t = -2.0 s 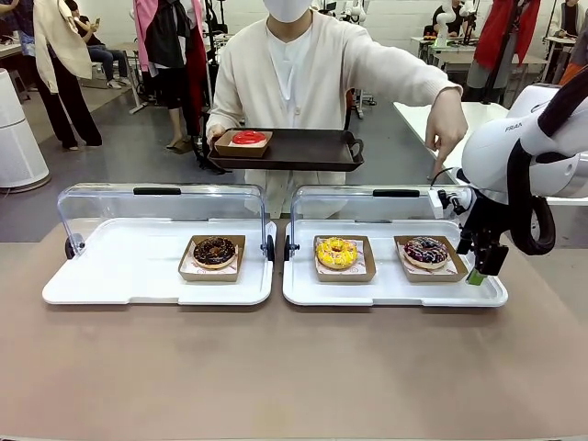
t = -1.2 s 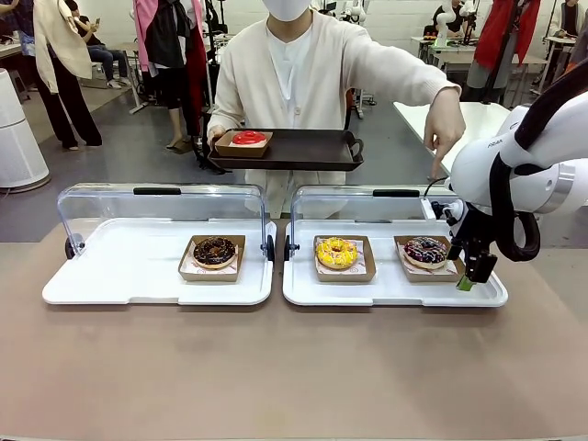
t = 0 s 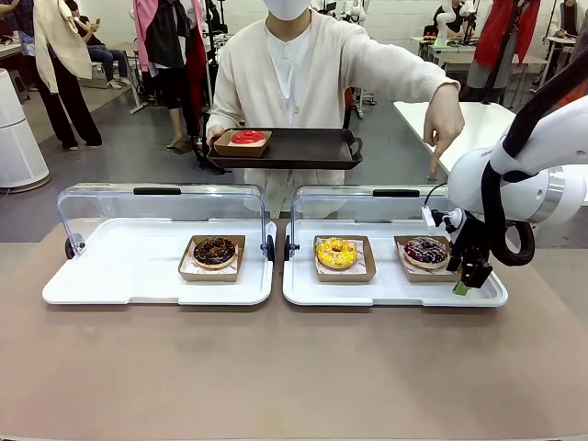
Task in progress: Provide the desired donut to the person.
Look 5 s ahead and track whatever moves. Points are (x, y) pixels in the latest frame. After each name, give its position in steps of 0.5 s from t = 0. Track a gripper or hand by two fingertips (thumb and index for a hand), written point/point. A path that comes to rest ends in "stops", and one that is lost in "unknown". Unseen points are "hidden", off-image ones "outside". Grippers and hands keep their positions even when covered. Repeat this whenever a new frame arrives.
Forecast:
chocolate donut with pink and white sprinkles in paper box: (429, 257) (429, 257) (433, 256) (452, 254) (472, 212) (475, 178) (476, 169) (476, 168) (476, 168) (475, 168) (426, 144)
black serving tray: (284, 149) (286, 147) (287, 146) (287, 146) (286, 147) (285, 149) (288, 150) (282, 152) (278, 166) stops
red glazed donut in paper box: (243, 142) (244, 141) (245, 141) (245, 141) (244, 141) (244, 143) (246, 143) (234, 145) (224, 159) stops
hand on the left: (210, 137)/(216, 147) (211, 136)/(217, 146) (212, 135)/(218, 145) (212, 135)/(218, 145) (212, 135)/(217, 145) (211, 137)/(216, 147) (214, 137)/(217, 148) (202, 134)/(200, 147) (184, 149)/(186, 163) stops
hand on the right: (429, 145)/(431, 177) (430, 142)/(432, 172) (432, 142)/(433, 171) (433, 142)/(434, 171) (433, 141)/(433, 174) (398, 144)/(406, 155) (367, 139)/(367, 154) (365, 136)/(364, 157) (371, 149)/(369, 171) stops
robot's right gripper: (452, 274)/(458, 292) (453, 279)/(456, 287) (454, 279)/(454, 280) (477, 270)/(477, 271) (512, 225)/(512, 226) (506, 178)/(506, 179) (506, 177)/(507, 177) (506, 177)/(507, 177) (506, 177)/(507, 177) (506, 177)/(507, 177) (466, 153)/(467, 154)

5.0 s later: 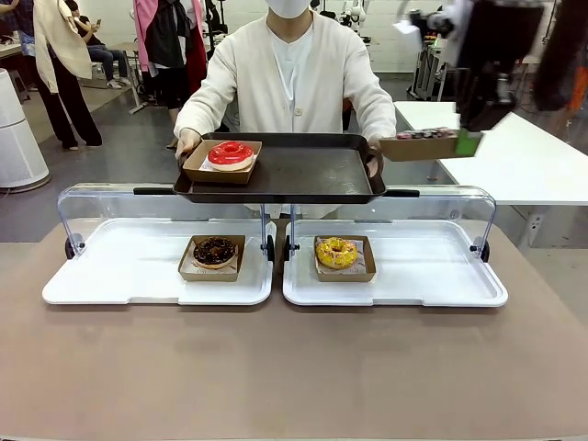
chocolate donut with pink and white sprinkles in paper box: (426, 144) (345, 137) (337, 145) (333, 153) (331, 159) (330, 161) (328, 162) (327, 160) (328, 160) (330, 151) (361, 139)
black serving tray: (279, 168) (281, 166) (280, 166) (281, 168) (281, 168) (280, 167) (280, 167) (278, 166) (279, 166) (284, 157) (323, 146)
red glazed donut in paper box: (225, 161) (226, 158) (226, 158) (226, 160) (226, 161) (225, 161) (225, 160) (223, 160) (223, 161) (229, 151) (275, 141)
hand on the left: (185, 151)/(187, 164) (187, 148)/(188, 162) (186, 148)/(188, 162) (186, 150)/(188, 164) (187, 151)/(188, 164) (187, 151)/(188, 164) (187, 150)/(188, 164) (185, 149)/(187, 163) (185, 150)/(187, 164) (194, 141)/(195, 155) (245, 131)/(247, 150)
hand on the right: (372, 151)/(371, 175) (374, 149)/(372, 173) (373, 149)/(372, 173) (374, 150)/(372, 174) (374, 151)/(372, 174) (373, 151)/(371, 173) (372, 150)/(371, 172) (370, 148)/(369, 170) (369, 146)/(369, 169) (366, 139)/(368, 160) (381, 127)/(388, 143)
robot's right gripper: (466, 153)/(467, 154) (381, 143)/(381, 143) (369, 149)/(369, 149) (366, 164)/(366, 165) (358, 167)/(359, 168) (354, 162)/(359, 171) (352, 152)/(363, 173) (351, 151)/(363, 174) (396, 155)/(416, 176) (486, 177)/(515, 202) (496, 179)/(523, 205)

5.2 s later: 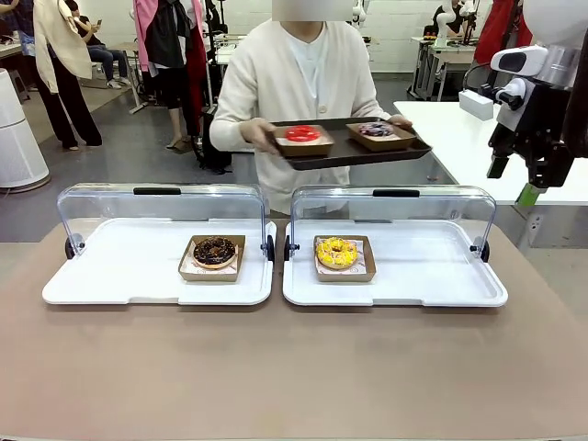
chocolate donut with pink and white sprinkles in paper box: (380, 135) (409, 126) (437, 116) (460, 114) (472, 121) (477, 128) (483, 135) (488, 142) stops
black serving tray: (347, 142) (392, 135) (437, 128) (472, 126) (486, 134) (492, 141) (497, 148) (502, 155) stops
red glazed donut in paper box: (302, 140) (368, 135) (434, 131) (482, 133) (497, 142) (503, 149) (508, 156) (513, 163) stops
hand on the left: (275, 130)/(277, 152) (354, 131)/(356, 148) (434, 132)/(435, 145) (491, 138)/(492, 147) (507, 147)/(509, 157) (513, 155)/(514, 165) (518, 163)/(520, 173) (524, 171)/(526, 181) stops
hand on the right: (391, 122)/(402, 136) (409, 113)/(412, 125) (427, 103)/(422, 113) (444, 101)/(433, 110) (454, 109)/(443, 117) (461, 116)/(448, 123) (467, 123)/(454, 130) (473, 130)/(459, 136) stops
robot's right gripper: (496, 179)/(523, 205) (496, 179)/(523, 205) (496, 179)/(523, 205) (509, 172)/(535, 198) (557, 173)/outside (565, 165)/outside (565, 165)/outside (568, 161)/outside (565, 163)/outside stops

